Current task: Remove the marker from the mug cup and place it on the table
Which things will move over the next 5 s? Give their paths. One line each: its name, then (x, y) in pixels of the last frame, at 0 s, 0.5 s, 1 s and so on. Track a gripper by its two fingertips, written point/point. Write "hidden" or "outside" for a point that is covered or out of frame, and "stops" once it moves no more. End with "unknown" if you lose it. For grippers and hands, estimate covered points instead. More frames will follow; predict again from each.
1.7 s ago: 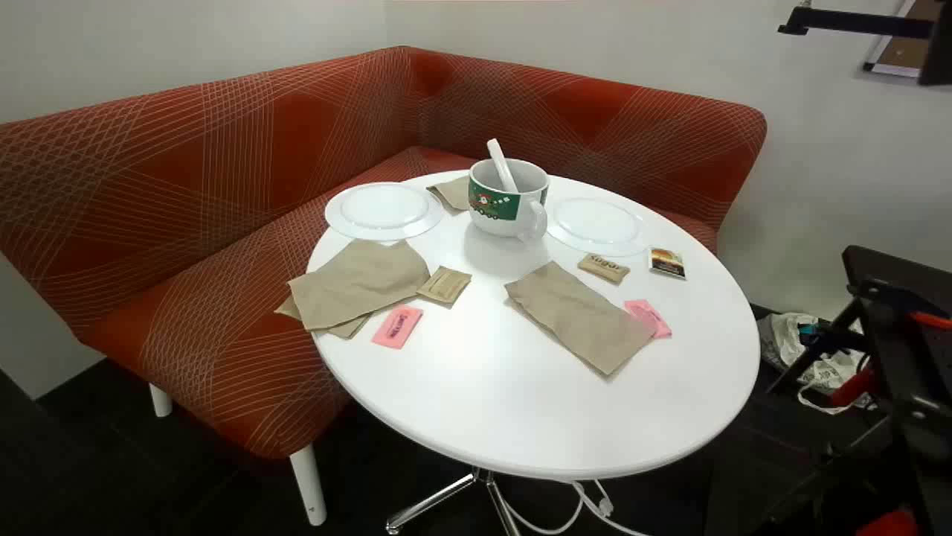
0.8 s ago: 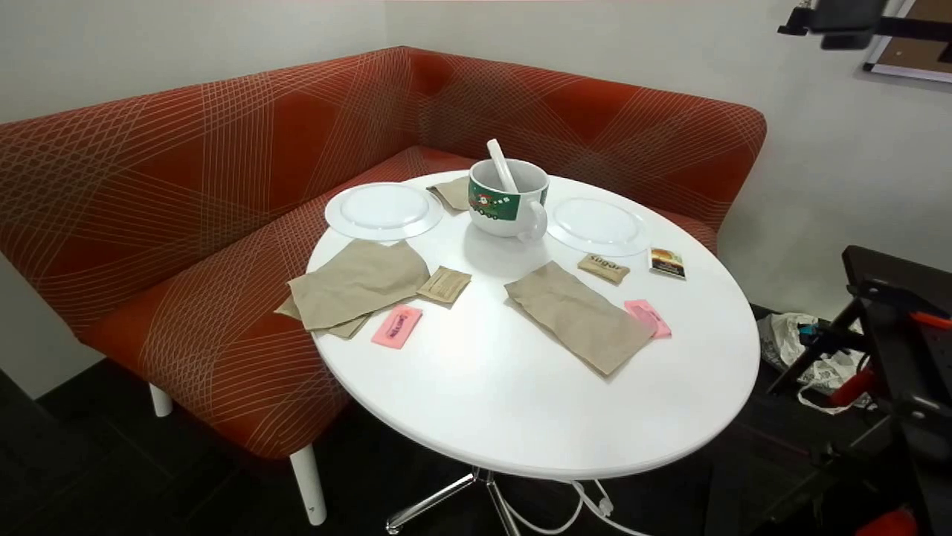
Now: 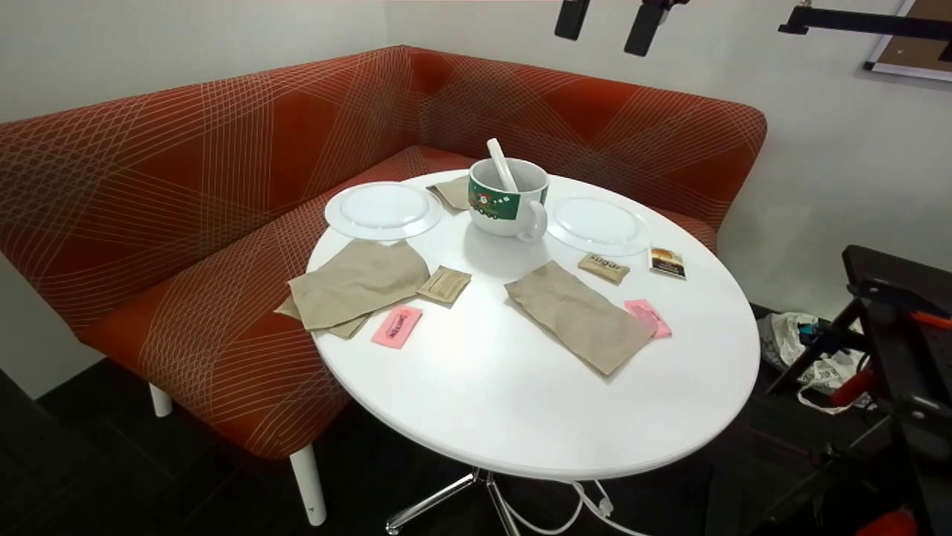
gripper: (628, 53)/(565, 38) (589, 106)/(534, 107) (588, 114)/(535, 117) (583, 119)/(531, 124) (553, 128)/(503, 134) (531, 144)/(482, 152) (532, 168)/(485, 178) (534, 179)/(488, 189) (529, 180)/(483, 189) (521, 180)/(489, 187) (507, 185)/(497, 187)

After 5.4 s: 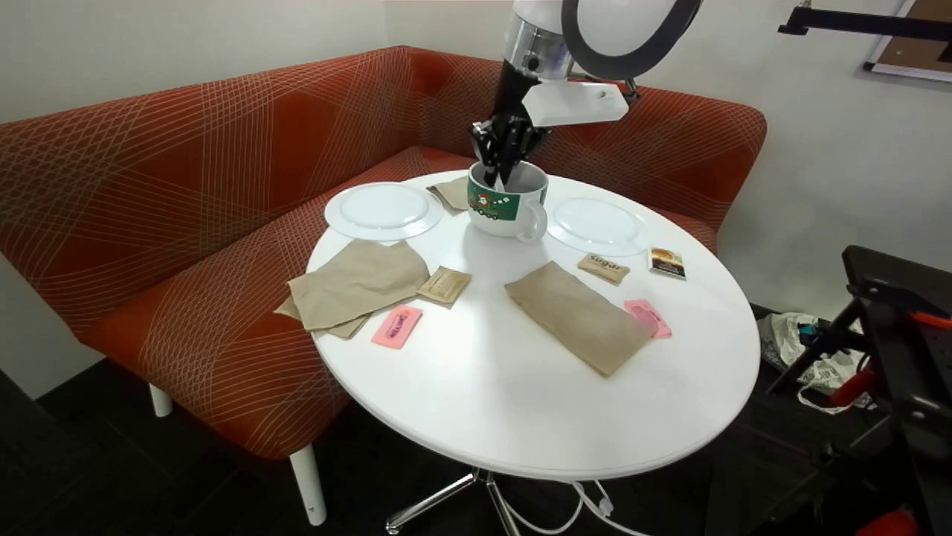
white marker with black cap: (498, 180) (502, 144) (505, 108) (523, 95) (591, 137) (615, 194) (590, 233) (544, 263) (508, 280) (482, 315) (464, 355)
gripper: (501, 179)/(491, 181) (498, 141)/(488, 142) (512, 101)/(501, 100) (520, 82)/(508, 80) (593, 137)/(586, 136) (628, 199)/(624, 205) (590, 229)/(586, 237) (544, 260)/(541, 270) (506, 277)/(502, 288) (493, 256)/(480, 284) (485, 233)/(464, 276)

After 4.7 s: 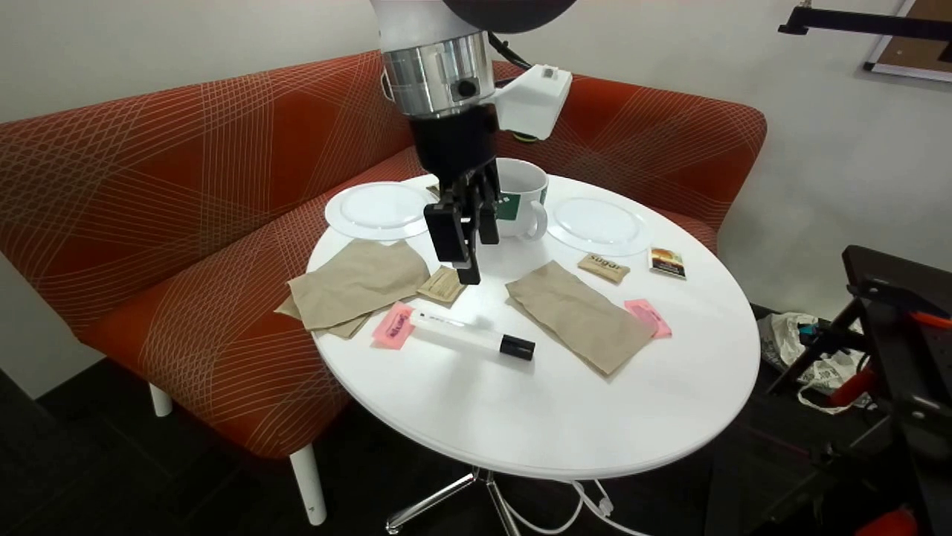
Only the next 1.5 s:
white marker with black cap: (473, 333) (459, 366) (445, 395) (439, 406)

